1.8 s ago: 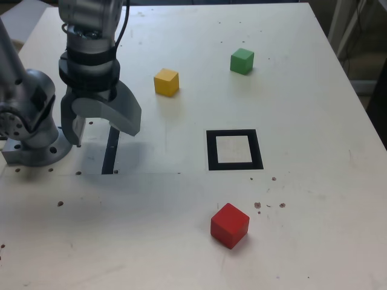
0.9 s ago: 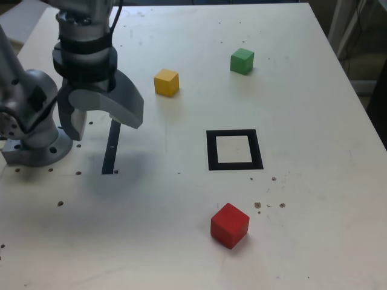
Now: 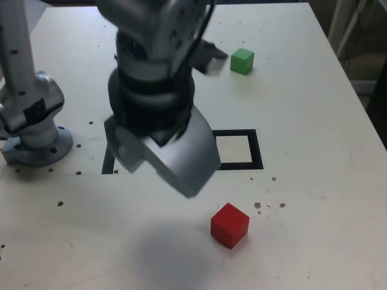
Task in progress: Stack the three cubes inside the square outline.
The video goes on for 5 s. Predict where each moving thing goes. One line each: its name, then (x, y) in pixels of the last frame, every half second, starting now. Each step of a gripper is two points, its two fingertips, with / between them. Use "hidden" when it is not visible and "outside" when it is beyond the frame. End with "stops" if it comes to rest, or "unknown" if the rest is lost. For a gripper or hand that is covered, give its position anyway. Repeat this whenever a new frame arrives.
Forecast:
red cube: (230, 225) (230, 225) (230, 225) hidden hidden hidden (225, 124) (228, 130) (230, 136) (232, 139) (233, 141)
gripper: (199, 198)/(143, 160) (232, 241)/(181, 194) (243, 256)/(200, 215) (238, 249)/(211, 225) (226, 243)/(218, 236) (212, 205)/(209, 202) (217, 129)/(213, 128) (224, 143)/(221, 143) (224, 147)/(220, 147) (236, 157)/(223, 156) (269, 155)/(218, 151)

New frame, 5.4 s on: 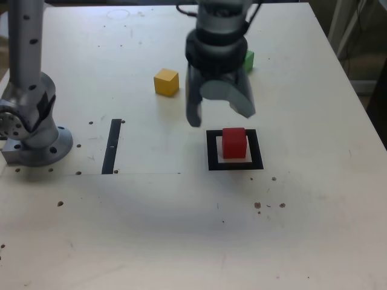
yellow cube: (166, 82) (166, 82) (166, 82) (166, 82) (166, 83) (166, 84) (171, 83) (194, 67) (220, 92) (233, 110) (232, 117)
gripper: (253, 122)/(199, 119) (215, 92)/(166, 76) (179, 76)/(135, 63) (182, 98)/(146, 84) (175, 98)/(154, 90) (171, 93)/(158, 89) (171, 93)/(163, 90) (191, 73)/(184, 72) (216, 99)/(209, 98) (233, 117)/(225, 116) (234, 126)/(226, 125)

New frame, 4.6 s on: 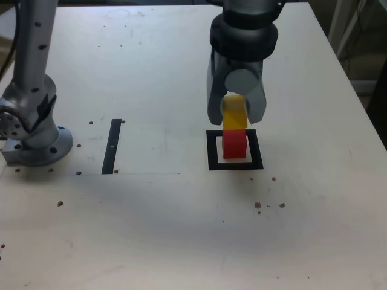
yellow cube: (235, 112) (232, 118) (231, 123) (233, 126) (235, 129) stops
gripper: (233, 119)/(225, 119) (233, 126)/(226, 125) (229, 131)/(220, 130) (245, 134)/(222, 132) (276, 138)/(223, 132) (268, 116)/(212, 112) (253, 61)/(203, 54) (254, 54)/(212, 40) (261, 71)/(224, 51) (253, 79)/(228, 65) (246, 71)/(231, 63)

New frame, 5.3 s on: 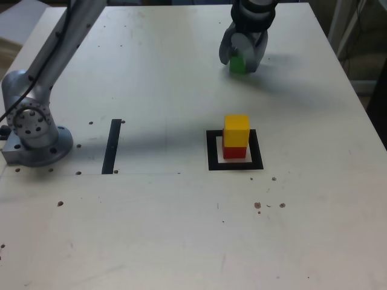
green cube: (239, 61) (244, 50) (245, 35) (233, 49) (231, 76) (233, 90) (238, 99) (236, 106) (236, 111) (237, 113) (238, 114)
gripper: (246, 69)/(235, 64) (242, 58)/(239, 56) (246, 31)/(246, 31) (224, 57)/(224, 57) (220, 82)/(220, 82) (224, 95)/(224, 95) (229, 103)/(228, 103) (229, 112)/(224, 110) (242, 121)/(224, 117) (276, 126)/(223, 113) (278, 115)/(222, 103)

